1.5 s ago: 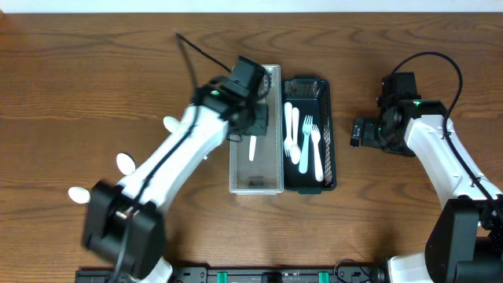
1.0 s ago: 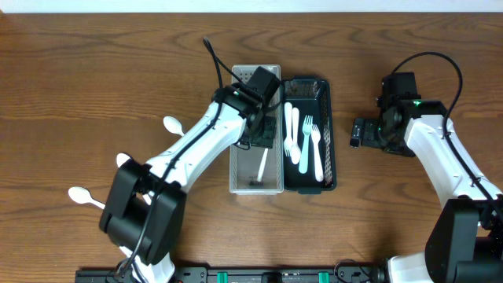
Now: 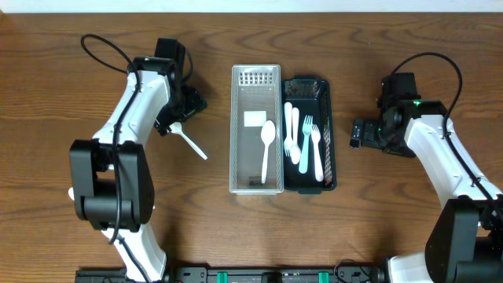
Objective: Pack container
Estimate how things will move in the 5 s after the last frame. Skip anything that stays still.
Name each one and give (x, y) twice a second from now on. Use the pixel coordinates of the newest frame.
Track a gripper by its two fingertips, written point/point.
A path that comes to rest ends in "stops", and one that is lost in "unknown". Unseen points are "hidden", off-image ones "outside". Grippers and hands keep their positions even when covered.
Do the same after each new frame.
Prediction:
white plastic spoon: (185, 138) (185, 138) (185, 138) (186, 138) (187, 138) (189, 138) (231, 135) (262, 138) (256, 150) (248, 153) (248, 153)
robot's left gripper: (170, 128)/(197, 111) (172, 139)/(198, 123) (177, 142)/(202, 127) (181, 142)/(197, 132) (187, 140)/(192, 136) (190, 139)/(191, 139) (230, 117)/(231, 117) (265, 139)/(266, 139) (254, 135)/(268, 138) (140, 125)/(181, 114) (101, 168)/(132, 142)

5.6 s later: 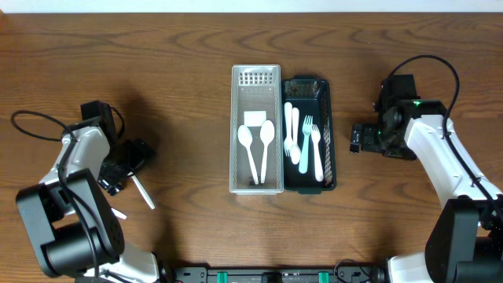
white plastic spoon: (135, 181) (135, 181) (137, 180) (141, 178) (189, 161) (239, 142) (259, 140) (258, 148) (257, 153) stops
robot's left gripper: (122, 186)/(149, 161) (126, 188)/(152, 164) (134, 181)/(145, 171) (139, 177)/(140, 176) (155, 156)/(156, 156) (253, 119)/(254, 119) (258, 144)/(263, 144) (241, 119)/(256, 122) (90, 151)/(119, 121) (80, 207)/(93, 170) (93, 208)/(110, 174)

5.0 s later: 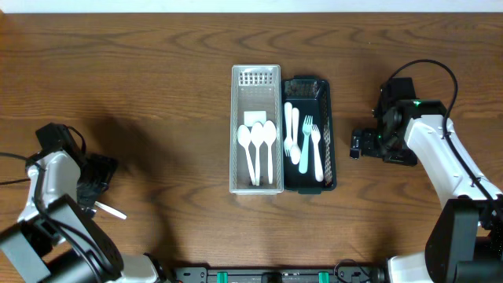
white plastic spoon: (97, 203) (97, 203) (99, 201) (102, 195) (104, 192) (130, 158) (226, 122) (253, 141) (251, 153) stops
robot's left gripper: (93, 208)/(110, 174) (96, 211)/(112, 177) (99, 203)/(109, 182) (102, 197)/(106, 188) (104, 193)/(104, 192) (122, 170)/(122, 169) (227, 123)/(228, 123) (256, 141)/(258, 141) (243, 134)/(261, 143) (155, 79)/(200, 80) (122, 82)/(165, 76)
robot's right gripper: (355, 154)/(393, 159) (355, 154)/(393, 159) (355, 153)/(393, 159) (355, 153)/(393, 159) (355, 153)/(393, 159) (355, 153)/(393, 159) (355, 154)/(393, 160) (355, 154)/(392, 160) (354, 153)/(392, 159) (352, 94)/(390, 98) (366, 62)/(408, 64)

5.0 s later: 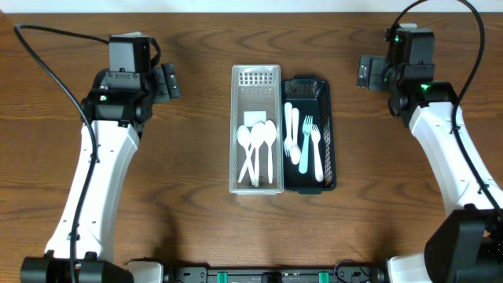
robot's left gripper: (122, 82)/(165, 76) (98, 109)/(146, 97) (115, 177)/(158, 166) (118, 181)/(160, 171) (118, 181)/(160, 171) (118, 181)/(160, 171) (118, 181)/(161, 171) (118, 181)/(161, 171) (118, 181)/(161, 171) (119, 185)/(161, 175) (128, 160)/(170, 156)
robot's right gripper: (366, 62)/(408, 64) (395, 89)/(445, 95) (379, 157)/(423, 162) (372, 173)/(415, 176) (369, 200)/(410, 202) (369, 200)/(411, 203) (367, 157)/(411, 155) (360, 159)/(402, 156) stops

